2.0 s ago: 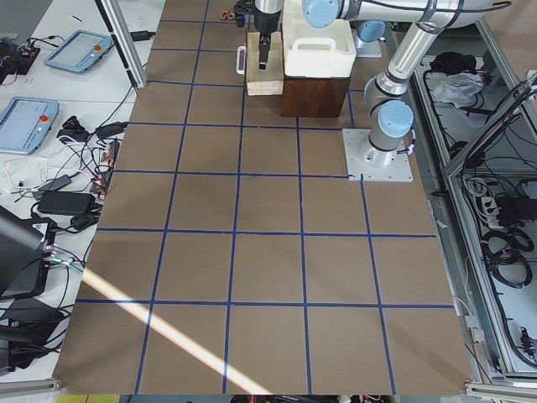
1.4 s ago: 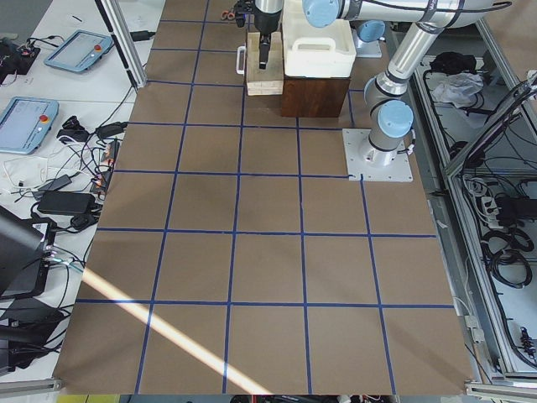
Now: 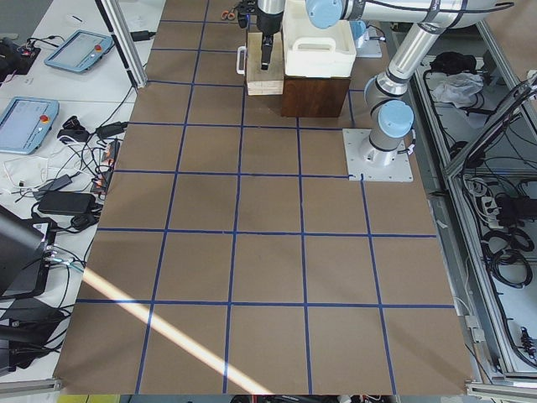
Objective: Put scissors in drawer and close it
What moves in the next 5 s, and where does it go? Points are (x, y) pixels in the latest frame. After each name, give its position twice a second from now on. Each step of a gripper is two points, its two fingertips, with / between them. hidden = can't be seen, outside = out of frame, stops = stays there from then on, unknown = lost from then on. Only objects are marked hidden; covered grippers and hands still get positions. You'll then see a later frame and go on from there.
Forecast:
robot's right gripper: outside outside (241, 4)/outside (239, 9)/(226, 5) (238, 10)/(227, 7) (235, 11)/(230, 9) (235, 9)/(230, 8) outside outside outside (260, 22)/(253, 22)

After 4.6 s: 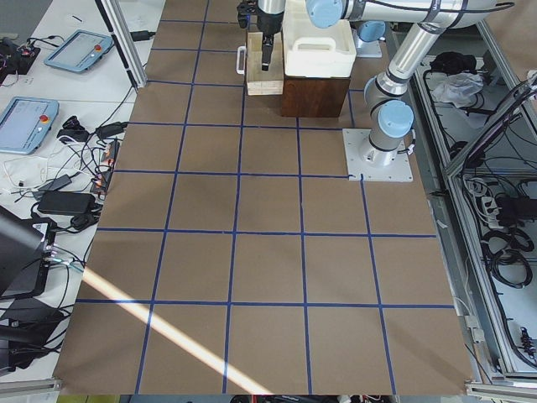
orange-handled scissors: hidden hidden (259, 47) (261, 59) (263, 68) stops
robot's left gripper: (265, 71)/(266, 54) (265, 71)/(266, 54) (266, 71)/(267, 54) (266, 71)/(267, 54) (266, 71)/(267, 54) (264, 73)/(266, 56) (258, 75)/(259, 57) (247, 71)/(247, 54) (237, 70)/(237, 54) (232, 73)/(232, 58) (231, 77)/(228, 62)
robot's right gripper: outside (261, 28)/(254, 28) (264, 45)/(257, 45) (265, 48)/(258, 48) (269, 41)/(250, 41) (269, 13)/(249, 7) outside outside outside outside outside

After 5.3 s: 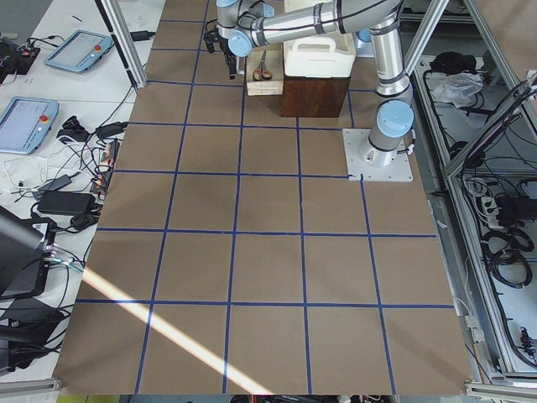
wooden drawer with white handle: (263, 63) (263, 63) (265, 63) (267, 63) (269, 63) (273, 63) (278, 63) (284, 63) (289, 63) (294, 63) (297, 63)
robot's left gripper: (232, 78)/(228, 64) (238, 81)/(232, 68) (242, 80)/(236, 67) (245, 79)/(239, 66) (247, 76)/(241, 65) (251, 76)/(245, 65) (254, 76)/(249, 65) (260, 76)/(254, 65) (266, 76)/(260, 66) (270, 75)/(265, 66) (274, 75)/(269, 66)

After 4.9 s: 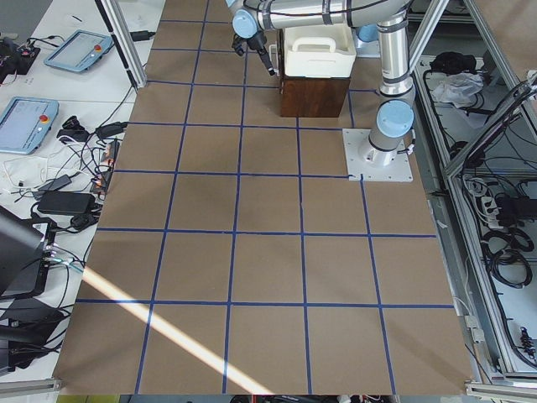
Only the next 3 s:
robot's left gripper: (273, 75)/(269, 66) (276, 74)/(271, 65) (263, 70)/(258, 60) (241, 65)/(238, 53) (236, 61)/(238, 45) (242, 68)/(246, 52) (253, 72)/(256, 55)

